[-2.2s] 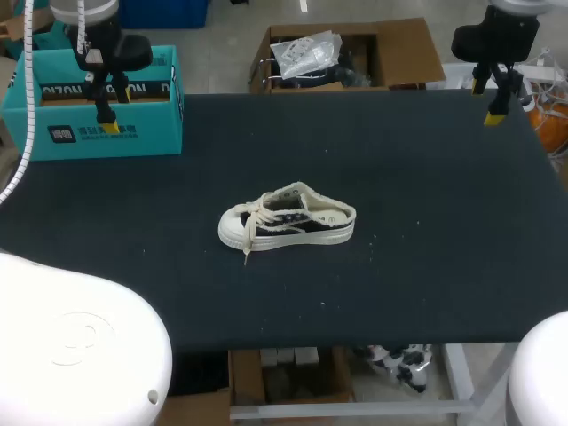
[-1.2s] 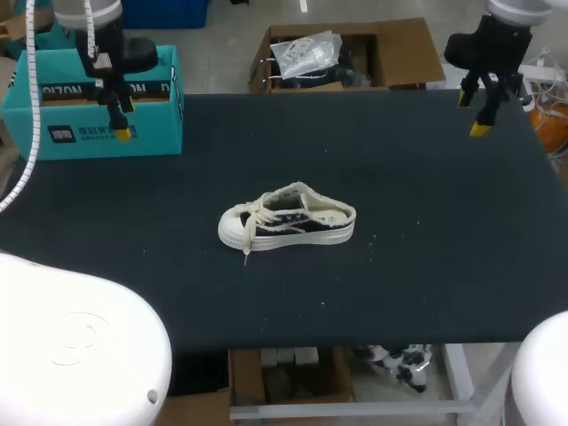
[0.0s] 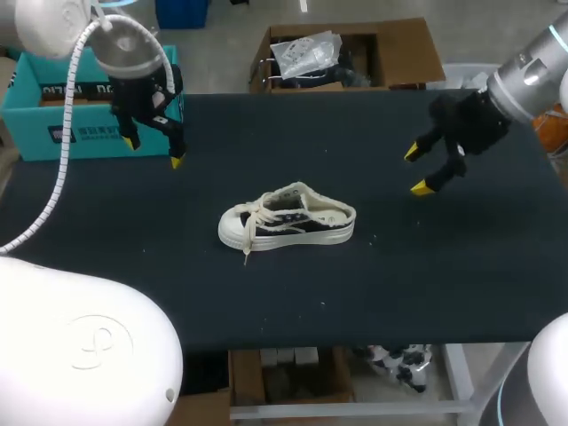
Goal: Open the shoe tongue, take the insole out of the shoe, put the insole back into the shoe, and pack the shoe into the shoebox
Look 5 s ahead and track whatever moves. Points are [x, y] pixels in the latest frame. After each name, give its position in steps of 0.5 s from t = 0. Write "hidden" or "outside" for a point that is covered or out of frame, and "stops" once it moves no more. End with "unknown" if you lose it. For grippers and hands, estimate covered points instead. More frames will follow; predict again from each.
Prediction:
robot's left gripper: [156, 149] [208, 166] [240, 171] [253, 178] [260, 180] [274, 185] [292, 191] [289, 194] [277, 189] [241, 202] [240, 181]
robot's right gripper: [416, 171] [387, 194] [357, 211] [341, 218] [338, 222] stops

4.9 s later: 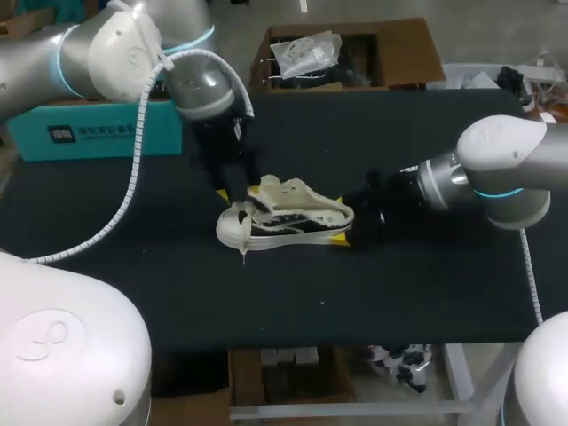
blue and white insole: [288, 223] [288, 223] [288, 223] [288, 223] [288, 223] [288, 223] [288, 222] [289, 220] [289, 217] [297, 203] [305, 210]
robot's left gripper: [240, 191] [253, 156] [261, 156] [294, 182] [295, 214] [290, 227] [292, 227] [289, 220] [291, 213] [299, 188] [301, 187]

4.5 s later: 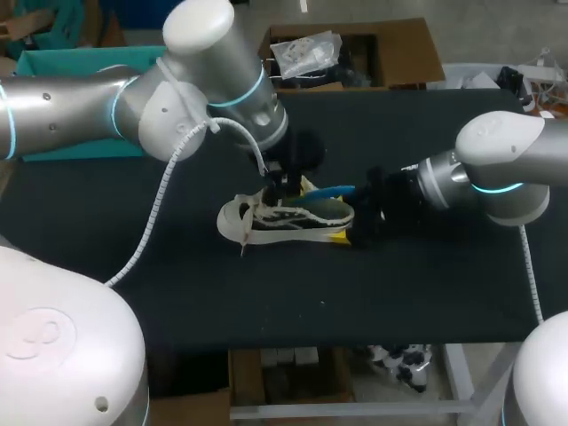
blue and white insole: [297, 203] [305, 210] [310, 215] [310, 215] [318, 202] [328, 185] [339, 168] [354, 137] [341, 117] [301, 106] [237, 112]
robot's left gripper: [299, 188] [301, 187] [316, 208] [330, 211] [338, 202] [336, 194] [354, 157] [367, 123] [358, 99] [291, 80] [226, 85]
robot's right gripper: [338, 220] [337, 220] [337, 220] [337, 220] [337, 220] [337, 220] [342, 220] [373, 222] [386, 200] [383, 167] [340, 159]

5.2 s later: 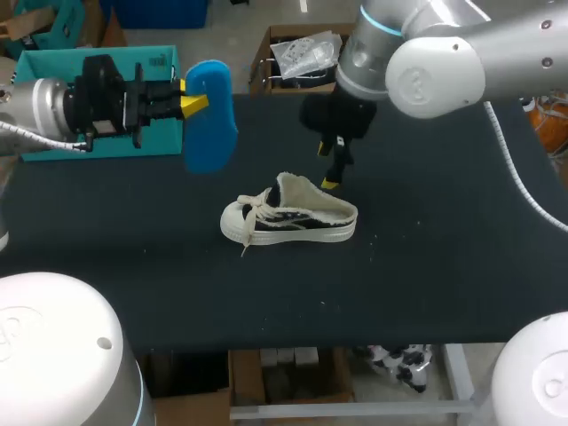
black and white canvas shoe: [288, 216] [288, 216] [288, 216] [286, 214] [284, 211] [293, 220] [302, 226] [311, 229] stops
blue and white insole: [210, 118] [166, 146] [161, 148] [175, 132] [201, 103] [210, 87] [216, 85] [231, 85] [239, 94] [250, 126] [262, 153]
robot's left gripper: [196, 94] [149, 122] [144, 127] [154, 117] [187, 78] [195, 63] [198, 61] [214, 61] [226, 70] [230, 83] [243, 120]
robot's right gripper: [327, 165] [308, 180] [301, 182] [298, 184] [297, 179] [306, 194] [317, 201] [329, 206] [340, 202] [349, 195] [384, 194]

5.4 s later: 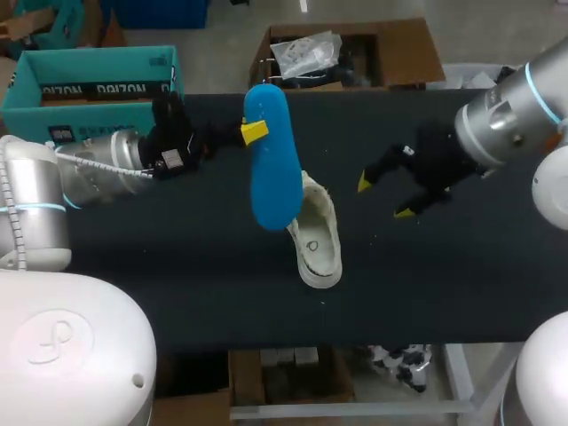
blue and white insole: [273, 160] [286, 161] [286, 161] [286, 161] [286, 161] [292, 163] [316, 172] [326, 179] [331, 186] [339, 198] [348, 209]
robot's left gripper: [256, 124] [269, 125] [269, 125] [269, 125] [269, 125] [273, 128] [302, 148] [314, 159] [316, 161] [301, 161] [277, 149]
robot's right gripper: [385, 198] [391, 196] [375, 207] [378, 209] [375, 209] [370, 205] [356, 214] [347, 221] [353, 224] [357, 229] [369, 240]

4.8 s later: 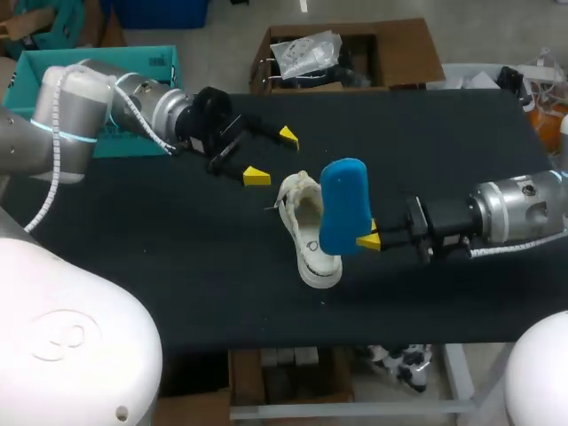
blue and white insole: [345, 208] [351, 212] [374, 239] [370, 237] [374, 233] [374, 234] [374, 234] [374, 234] [369, 231] [353, 221] [337, 211]
robot's left gripper: [278, 156] [277, 148] [268, 151] [264, 151] [263, 143] [262, 146] [262, 146] [262, 146] [262, 146] [253, 177] [265, 202]
robot's right gripper: [364, 240] [369, 245] [387, 263] [384, 258] [386, 256] [387, 256] [387, 256] [387, 256] [384, 256] [366, 250] [356, 247]

